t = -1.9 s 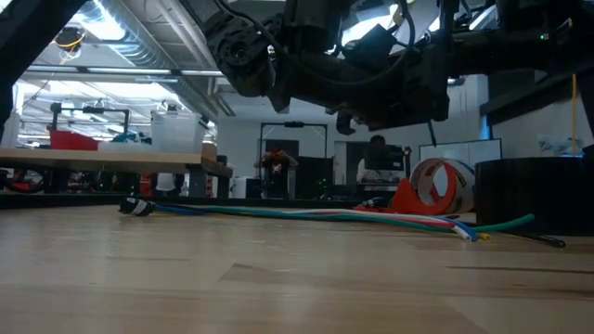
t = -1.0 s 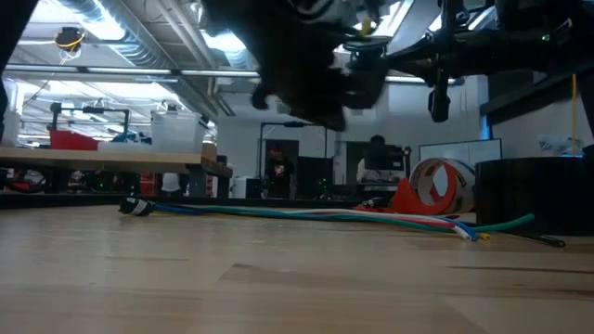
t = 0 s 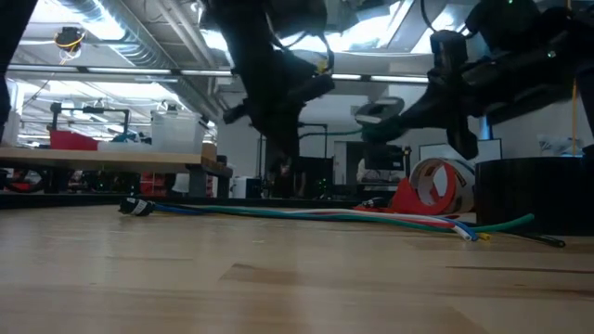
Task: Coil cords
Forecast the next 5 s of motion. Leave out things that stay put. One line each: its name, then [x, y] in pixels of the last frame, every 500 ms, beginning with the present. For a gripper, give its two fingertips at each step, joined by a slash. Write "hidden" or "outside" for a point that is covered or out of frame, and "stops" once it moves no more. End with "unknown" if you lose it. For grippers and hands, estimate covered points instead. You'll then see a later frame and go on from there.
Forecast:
black wire spool: [381, 120] [381, 120] [381, 120] [379, 133] [369, 132] [357, 115] [346, 100] [337, 92] [333, 89] [329, 76] [331, 63]
green cord: [364, 131] [362, 127] [361, 123] [365, 128] [364, 124] [357, 109] [350, 96] [342, 91] [335, 92] [327, 85] [324, 76]
robot's left gripper: [291, 157]/[291, 157] [308, 156]/[308, 156] [337, 130]/[337, 130] [332, 116]/[332, 116] [356, 93]/[356, 93] [367, 83]/[367, 83] [373, 80]/[373, 80] [365, 94]/[365, 94] [347, 100]/[347, 100] [326, 100]/[326, 100] [312, 103]/[312, 104]
robot's right gripper: [396, 125]/[396, 126] [405, 142]/[405, 142] [393, 118]/[393, 118] [395, 133]/[395, 133] [382, 132]/[382, 132] [371, 114]/[371, 114] [355, 94]/[355, 94] [351, 92]/[351, 92] [349, 89]/[349, 89] [344, 78]/[344, 78] [347, 62]/[347, 62]

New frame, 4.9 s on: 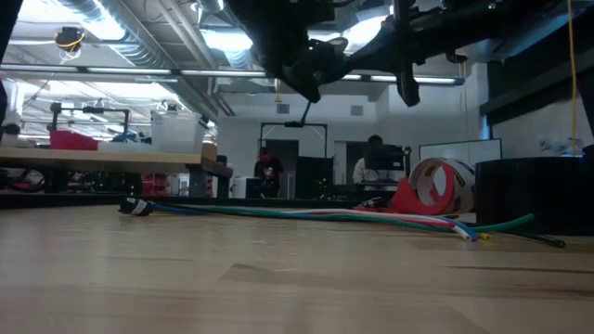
black wire spool: [329, 61] [338, 69] [339, 73] [344, 69] [343, 67] [340, 64] [333, 68] [315, 101] [299, 127] [285, 142] [283, 144]
green cord: [323, 75] [329, 82] [329, 87] [336, 79] [338, 75] [336, 71] [330, 73] [312, 104] [297, 130] [284, 145] [283, 151]
robot's left gripper: [313, 104]/[313, 104] [311, 95]/[311, 95] [303, 98]/[304, 98] [307, 93]/[310, 98] [319, 86]/[319, 87] [320, 84]/[320, 84] [319, 87]/[319, 87] [291, 121]/[291, 121] [270, 155]/[270, 155] [254, 170]/[254, 170] [261, 129]/[261, 129]
robot's right gripper: [347, 62]/[347, 62] [355, 75]/[355, 75] [360, 81]/[360, 81] [362, 79]/[362, 79] [362, 80]/[362, 80] [360, 78]/[360, 79] [351, 74]/[351, 74] [331, 115]/[331, 115] [316, 131]/[316, 131] [296, 150]/[296, 150] [299, 153]/[299, 153]

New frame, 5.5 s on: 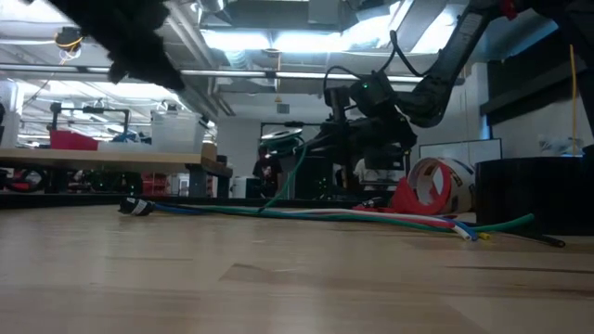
black wire spool: [282, 144] [282, 145] [282, 146] [282, 146] [282, 144] [286, 130] [314, 109] [344, 109] [368, 94] [392, 78] [320, 91]
green cord: [285, 160] [286, 160] [286, 161] [286, 161] [285, 160] [290, 146] [316, 125] [347, 122] [373, 110] [399, 99] [331, 119]
robot's left gripper: [188, 90]/[188, 90] [176, 79]/[176, 79] [174, 90]/[174, 90] [165, 135]/[165, 135] stops
robot's right gripper: [298, 150]/[298, 150] [298, 153]/[298, 153] [298, 152]/[298, 152] [298, 151]/[298, 151] [297, 150]/[297, 150] [301, 137]/[301, 137] [327, 115]/[327, 115] [354, 116]/[354, 116] [405, 106]/[405, 106] [406, 97]/[406, 97] [343, 98]/[343, 98]

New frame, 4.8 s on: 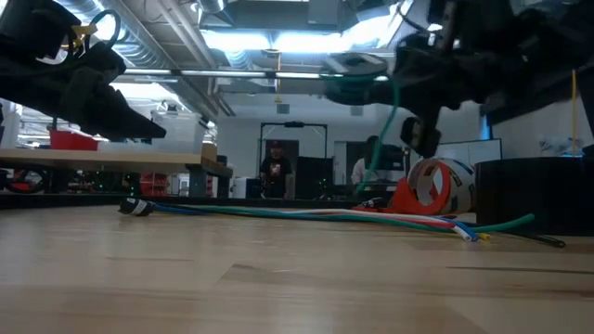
black wire spool: [355, 79] [266, 109] [254, 163] [256, 181] [257, 192] stops
green cord: [365, 103] [280, 144] [277, 181] [257, 188] [246, 193] stops
robot's right gripper: [376, 101]/[376, 101] [297, 131]/[297, 131] [288, 194]/[289, 195] [285, 193]/[289, 204] [282, 199]/[289, 211] [277, 170]/[283, 185] [285, 93]/[288, 111] [357, 33]/[357, 49] outside/[438, 14] [463, 79]/[459, 95] [476, 82]/[470, 97]

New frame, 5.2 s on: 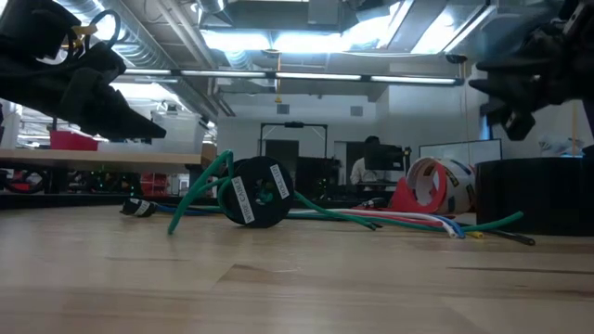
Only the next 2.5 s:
robot's right gripper: [478, 74]/[471, 89] [463, 85]/[459, 98] stops

